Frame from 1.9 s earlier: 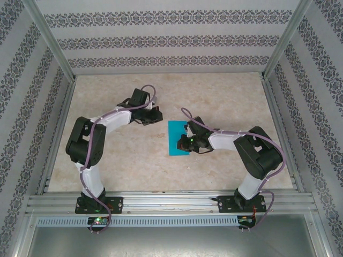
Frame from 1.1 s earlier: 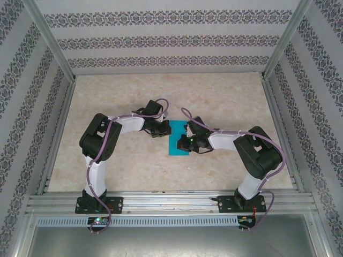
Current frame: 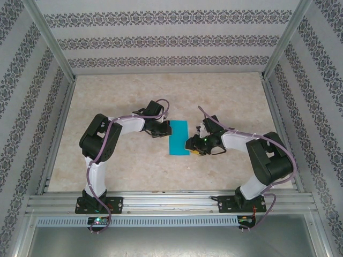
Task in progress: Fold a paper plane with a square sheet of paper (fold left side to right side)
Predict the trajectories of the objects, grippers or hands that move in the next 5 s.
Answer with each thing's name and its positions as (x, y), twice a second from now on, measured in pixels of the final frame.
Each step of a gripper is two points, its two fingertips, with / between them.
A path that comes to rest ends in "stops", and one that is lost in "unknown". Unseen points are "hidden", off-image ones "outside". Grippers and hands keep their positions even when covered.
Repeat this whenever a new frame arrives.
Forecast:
robot's left gripper: (171, 135)/(171, 135) (171, 135)/(171, 135) (171, 135)/(171, 135) (171, 135)/(171, 135) (170, 135)/(172, 135) (166, 134)/(173, 135) (179, 149)/(188, 159) (181, 146)/(188, 157) (184, 149)/(184, 150) (183, 150)/(183, 150) (179, 147)/(179, 147)
robot's right gripper: (186, 149)/(191, 151) (184, 147)/(188, 150) (183, 139)/(187, 142) (184, 134)/(187, 137) (186, 137)/(186, 137) (186, 134)/(186, 134) (186, 135)/(186, 135) (186, 135)/(186, 135) (186, 135)/(186, 135) (192, 123)/(196, 127) (196, 145)/(196, 145)

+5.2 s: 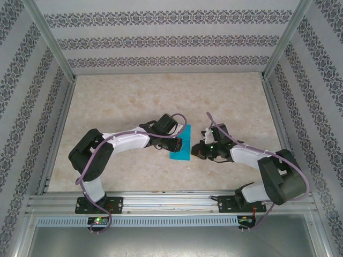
robot's left gripper: (180, 148)/(180, 148) (180, 148)/(180, 148) (177, 148)/(177, 148) (175, 148)/(175, 148) (173, 148)/(173, 148) stops
robot's right gripper: (190, 153)/(190, 153) (186, 158)/(186, 158) (187, 158)/(187, 158) (187, 158)/(187, 158) (186, 158)/(187, 158) (187, 158)/(187, 158) (187, 158)/(187, 158) (186, 157)/(187, 158) (183, 149)/(183, 149) (176, 146)/(176, 146) (176, 148)/(176, 148)

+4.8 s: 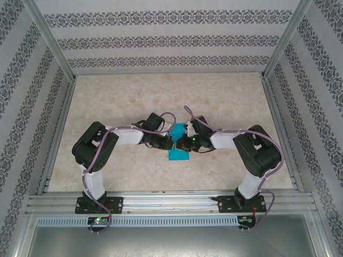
robot's left gripper: (172, 147)/(172, 147) (172, 147)/(172, 147) (169, 140)/(171, 140) (173, 151)/(174, 151) (172, 157)/(173, 157) stops
robot's right gripper: (176, 147)/(176, 148) (176, 149)/(177, 149) (177, 149)/(177, 149) (177, 149)/(177, 149) (177, 149)/(177, 149) (177, 149)/(177, 149) (177, 146)/(177, 146) (175, 151)/(175, 151) (175, 152)/(176, 152) (179, 148)/(180, 148) (188, 141)/(188, 141)

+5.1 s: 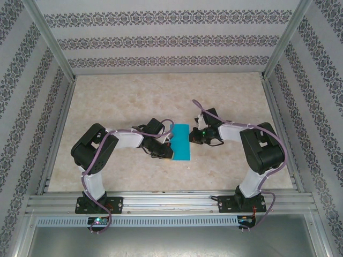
robot's left gripper: (172, 159)/(172, 159) (172, 159)/(172, 159) (172, 159)/(172, 159) (175, 152)/(175, 152) (177, 152)/(177, 152) (175, 155)/(175, 155) (171, 158)/(171, 158) (166, 156)/(169, 157) (169, 144)/(175, 145) (174, 142)/(174, 142) (172, 141)/(172, 141)
robot's right gripper: (189, 140)/(190, 140) (185, 139)/(185, 139) (182, 144)/(182, 144) (182, 144)/(182, 144) (182, 144)/(183, 144) (183, 144)/(183, 144) (183, 144)/(184, 144) (183, 138)/(188, 140) (191, 137)/(200, 141) (190, 140)/(198, 143) (183, 142)/(189, 145)

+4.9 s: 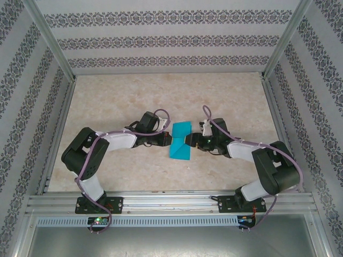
folded blue paper: (181, 140) (181, 140) (181, 137) (189, 112) (186, 107) (181, 108) (172, 112) (152, 126) (154, 138) (162, 145) (167, 144)
robot's left gripper: (172, 141)/(172, 141) (171, 141)/(172, 141) (167, 137)/(172, 138) (152, 117)/(160, 118) (169, 113)/(172, 116) (174, 114)/(175, 115) (167, 115)/(167, 115) (152, 133)/(152, 134) (153, 142)/(154, 142) (167, 147)/(170, 148) (173, 145)/(181, 145)
robot's right gripper: (184, 141)/(191, 144) (177, 140)/(183, 142) (179, 138)/(179, 139) (188, 115)/(188, 115) (184, 114)/(184, 114) (181, 115)/(181, 114) (195, 114)/(202, 113) (215, 126)/(228, 128) (220, 126)/(233, 130) (218, 129)/(230, 132) (211, 132)/(222, 135)

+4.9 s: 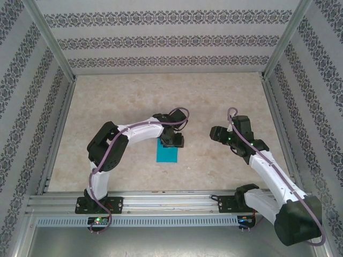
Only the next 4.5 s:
robot's left gripper: (172, 146)/(180, 146) (162, 128)/(169, 126) (151, 139)/(156, 136) (156, 143)/(160, 140) (159, 142)/(161, 141) (161, 141)/(161, 141) (161, 142)/(161, 142) (160, 142)/(161, 142) stops
robot's right gripper: (213, 131)/(225, 135) (192, 139)/(195, 139) (175, 143)/(175, 143) (175, 143)/(175, 143) (177, 140)/(178, 140) (174, 146)/(179, 145) (164, 168)/(172, 158) (160, 163)/(166, 155) (162, 162)/(163, 161) (167, 162)/(167, 162)

